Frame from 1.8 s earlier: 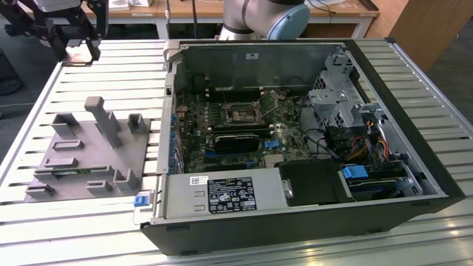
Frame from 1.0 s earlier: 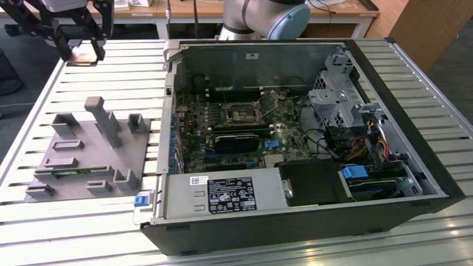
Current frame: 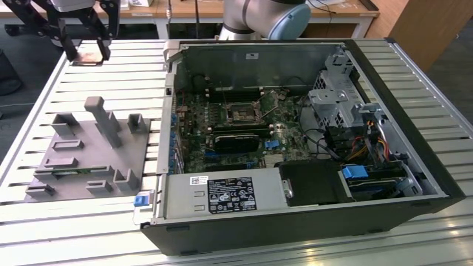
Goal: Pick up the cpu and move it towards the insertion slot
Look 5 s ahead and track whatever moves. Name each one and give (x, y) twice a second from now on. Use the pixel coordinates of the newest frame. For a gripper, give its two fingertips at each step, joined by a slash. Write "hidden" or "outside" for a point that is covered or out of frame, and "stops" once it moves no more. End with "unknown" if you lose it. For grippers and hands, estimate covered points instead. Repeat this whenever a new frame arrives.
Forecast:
square silver CPU chip: (88, 55) (90, 55) (93, 55) (96, 55) (99, 55) (101, 55) (103, 55) (104, 55) stops
gripper: (107, 57)/(78, 56) (109, 56)/(81, 56) (112, 56)/(83, 56) (115, 56)/(86, 56) (118, 56)/(90, 56) (120, 56)/(92, 56) (121, 56)/(93, 56) (122, 56)/(94, 56) stops

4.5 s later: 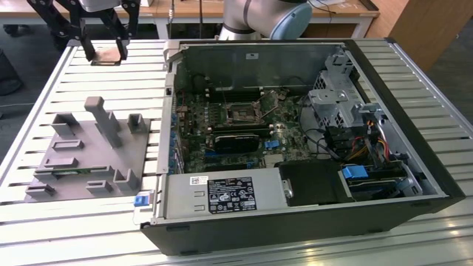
square silver CPU chip: (106, 55) (107, 55) (108, 55) (109, 55) (111, 55) (114, 55) (117, 55) (121, 55) (126, 55) (131, 55) (137, 55)
gripper: (124, 56)/(96, 56) (125, 56)/(97, 56) (126, 56)/(98, 56) (127, 56)/(99, 56) (129, 56)/(101, 56) (130, 56)/(102, 56) (134, 56)/(106, 56) (139, 56)/(111, 56) (143, 56)/(116, 56) (148, 56)/(121, 55) (153, 55)/(126, 55)

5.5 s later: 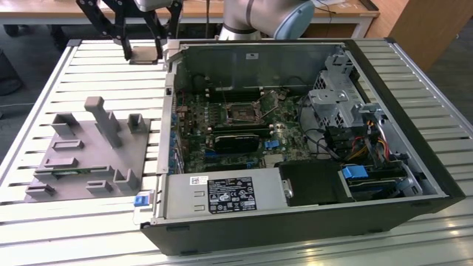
square silver CPU chip: (143, 55) (154, 54) (164, 54) (173, 53) (181, 53) (189, 52) (197, 52) (203, 51) (209, 51) (213, 50) (216, 49)
gripper: (161, 55)/(134, 55) (170, 55)/(144, 55) (180, 55)/(154, 55) (189, 54)/(163, 55) (196, 53)/(171, 54) (204, 53)/(179, 54) (211, 52)/(186, 53) (218, 52)/(193, 53) (222, 51)/(198, 52) (226, 50)/(202, 51) (229, 48)/(205, 49)

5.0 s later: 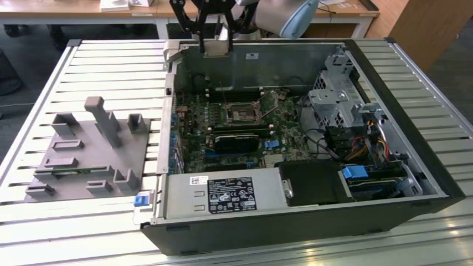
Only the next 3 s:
square silver CPU chip: (216, 49) (221, 48) (227, 48) (233, 48) (238, 48) (244, 47) (248, 47)
gripper: (229, 48)/(205, 49) (234, 48)/(210, 49) (240, 48)/(217, 49) (247, 48)/(224, 49) (254, 48)/(231, 49) (259, 47)/(236, 48) (260, 47)/(237, 48)

